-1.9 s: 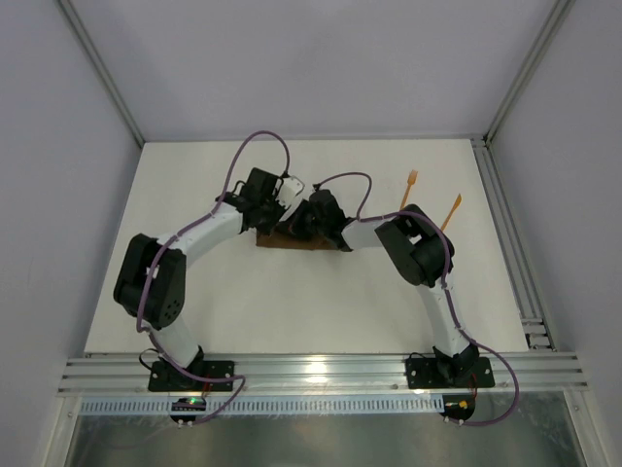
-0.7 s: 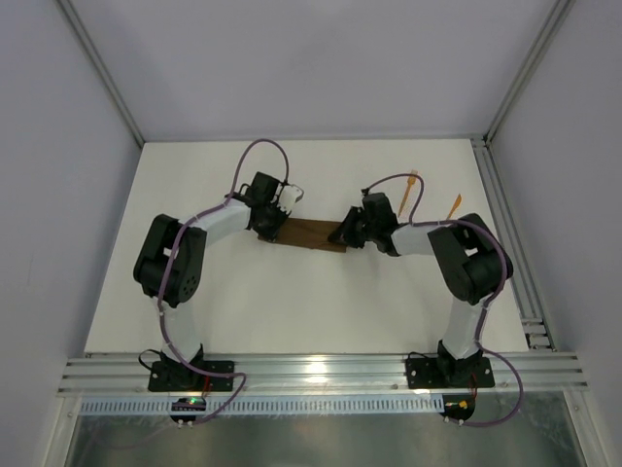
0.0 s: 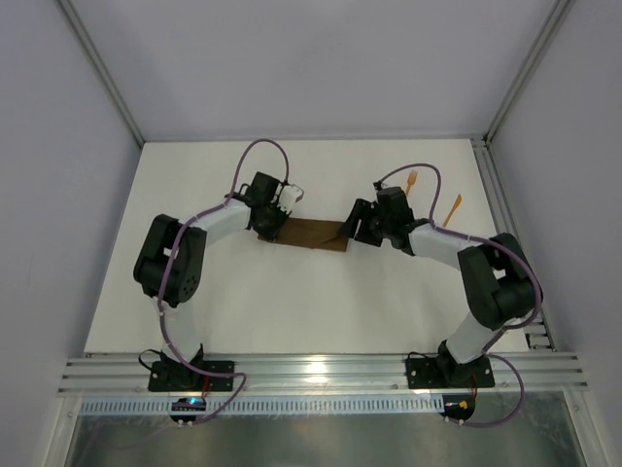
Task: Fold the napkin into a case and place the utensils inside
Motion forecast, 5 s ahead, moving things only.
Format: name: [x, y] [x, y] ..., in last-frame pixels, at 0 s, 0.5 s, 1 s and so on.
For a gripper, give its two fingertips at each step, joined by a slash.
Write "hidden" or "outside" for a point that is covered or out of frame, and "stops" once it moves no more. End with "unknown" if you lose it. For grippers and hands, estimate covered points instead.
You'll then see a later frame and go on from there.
brown cloth napkin: [303, 234] [303, 234] [302, 234] [300, 230] [299, 229] [296, 235] [294, 239] [292, 241] [289, 244] [287, 247] [286, 251]
robot's left gripper: [274, 236]/[276, 237] [273, 234]/[278, 238] [295, 232]/[298, 248] [300, 230]/[300, 248] [302, 239]/[302, 239] [293, 235]/[293, 235] [291, 243]/[291, 243] [291, 248]/[291, 248] [289, 253]/[289, 253] [289, 255]/[289, 255] [286, 248]/[287, 260]
robot's right gripper: [339, 233]/[354, 238] [339, 241]/[342, 242] [336, 240]/[338, 241] [337, 240]/[338, 241] [327, 228]/[349, 237] [380, 211]/[405, 212] [342, 264]/[358, 233] [320, 279]/[326, 247] [316, 278]/[321, 247] [319, 262]/[320, 259] [318, 272]/[319, 270]

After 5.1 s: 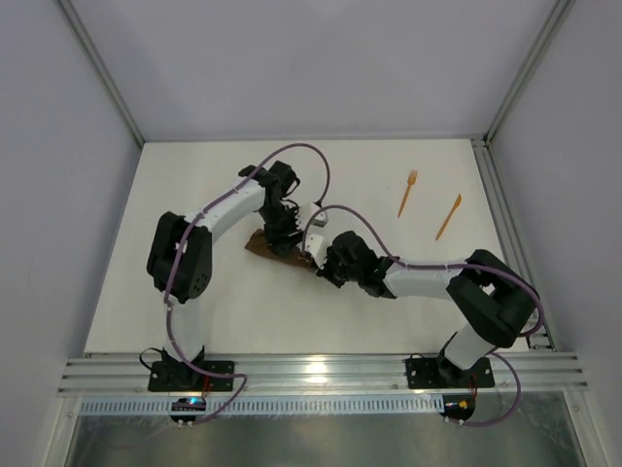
brown cloth napkin: [286, 252] [301, 246] [311, 249] stops
orange plastic knife: [449, 216] [449, 216] [449, 216] [449, 216] hidden [449, 216] [448, 216] [447, 216] [446, 217] [447, 222] [426, 221]
robot's left gripper: [284, 246]/[286, 259] [275, 226]/[277, 247] [276, 207]/[285, 226] [268, 204]/[282, 218] [271, 222]/[281, 229] [267, 229]/[278, 236] [260, 216]/[275, 226] [259, 218]/[274, 228] [259, 217]/[274, 227] [263, 217]/[278, 229] [291, 222]/[302, 237]
robot's right gripper: [319, 272]/[320, 270] [324, 266]/[325, 265] [329, 270]/[330, 270] [333, 256]/[354, 257] [379, 211]/[411, 209] [436, 177]/[451, 182] [453, 222]/[463, 226] [448, 218]/[458, 222] [441, 215]/[453, 221] [449, 228]/[449, 228] [421, 213]/[421, 213]

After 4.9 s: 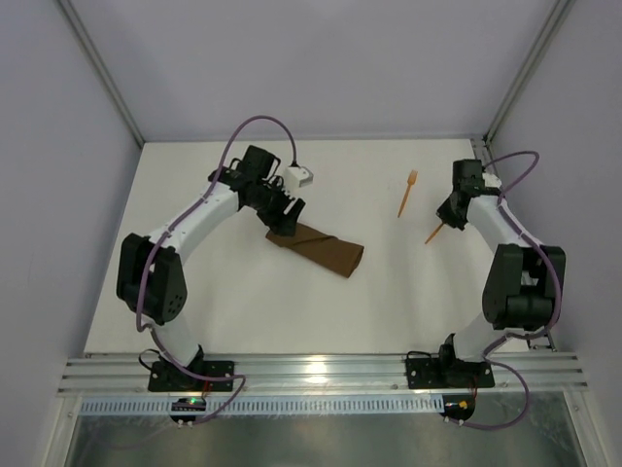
orange plastic knife: [443, 224] [370, 213] [335, 209] [331, 208] [326, 219] [317, 238] [316, 249] [318, 256] [317, 259] [318, 258] [330, 260]
robot's left gripper: [283, 221]/[295, 234] [312, 222]/[321, 239] [319, 222]/[326, 233] [322, 228]/[325, 232] [314, 233]/[314, 233] [302, 244]/[302, 244] [302, 261]/[302, 261] [304, 264]/[304, 264] [303, 265]/[303, 265] [297, 243]/[298, 253] [270, 220]/[280, 227]
robot's right gripper: [445, 222]/[445, 222] [353, 213]/[353, 213] [334, 212]/[334, 212] [330, 212]/[330, 212] [329, 213]/[354, 223] [342, 250]/[363, 218] [333, 258]/[337, 230] [339, 265]/[341, 242] [342, 259]/[342, 259] [343, 266]/[343, 266] [353, 275]/[353, 275]

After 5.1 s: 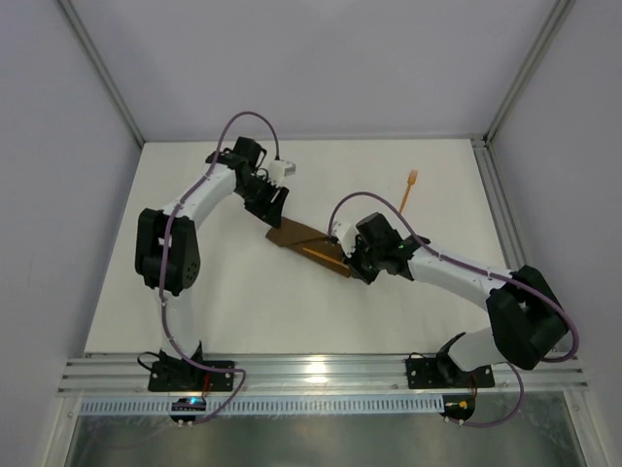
orange plastic knife: [331, 260] [333, 250] [336, 247] [336, 248] [335, 250] [328, 243] hidden hidden [329, 243] stops
robot's left gripper: [270, 220]/[280, 227] [277, 224]/[286, 230] [279, 226]/[283, 228] stops
robot's right gripper: [353, 275]/[353, 275] [349, 267]/[349, 267] [351, 265]/[351, 265] [358, 274]/[358, 274] [354, 271]/[354, 271] [351, 264]/[351, 264] [340, 264]/[348, 255] [352, 254]/[366, 245] [369, 266]/[369, 266] [354, 252]/[354, 252] [363, 254]/[363, 254]

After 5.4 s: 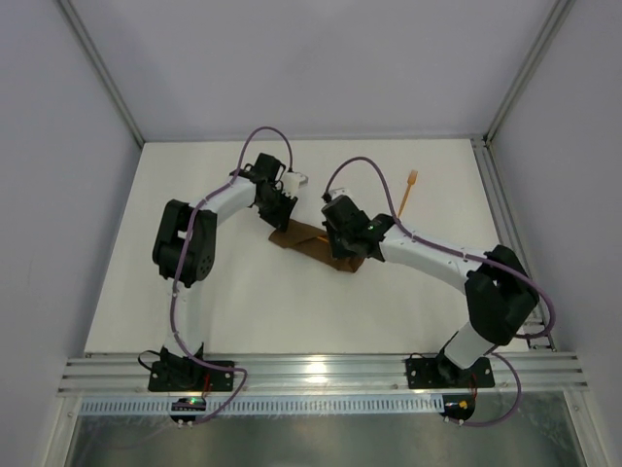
orange plastic fork: [408, 193] [408, 193] [408, 193] [408, 193] [409, 193] [387, 201] [348, 211] [332, 215] [327, 218] [322, 238] [319, 255]
robot's left gripper: [283, 229]/[286, 231] [284, 229]/[285, 230] [284, 229]/[286, 231] [281, 224]/[289, 229] [280, 216]/[289, 222] [283, 206]/[293, 215] [320, 225]/[328, 240] [320, 235]/[320, 236] [312, 238]/[312, 238] [304, 263]/[304, 263] [304, 269]/[304, 269]
robot's right gripper: [336, 250]/[336, 250] [345, 262]/[345, 262] [371, 252]/[377, 253] [406, 181]/[424, 189] [405, 194]/[412, 197] [415, 208]/[415, 208] [342, 216]/[342, 216] [333, 214]/[333, 214] [338, 221]/[356, 214] [332, 256]/[330, 234] [330, 249]/[330, 248]

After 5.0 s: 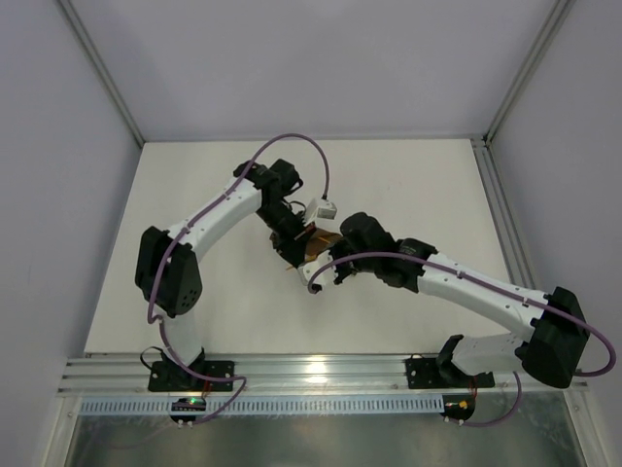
orange plastic fork: [319, 255] hidden [328, 257] [336, 255] [340, 252] [329, 247] [321, 247] [317, 248] [317, 248] [317, 248] [314, 242]
robot's left gripper: [303, 270]/[303, 270] [293, 245]/[303, 258] [268, 213]/[282, 220] [270, 225]/[283, 231] [275, 227]/[282, 230] stops
robot's right gripper: [329, 248]/[328, 245] [339, 252]/[339, 251] [337, 262]/[338, 262] [347, 258]/[347, 257] [346, 256]/[346, 256] [337, 254]/[337, 254] [325, 255]/[325, 255] [316, 256]/[323, 247] [323, 236]/[334, 226] [359, 267]/[378, 269] [355, 259]/[358, 260]

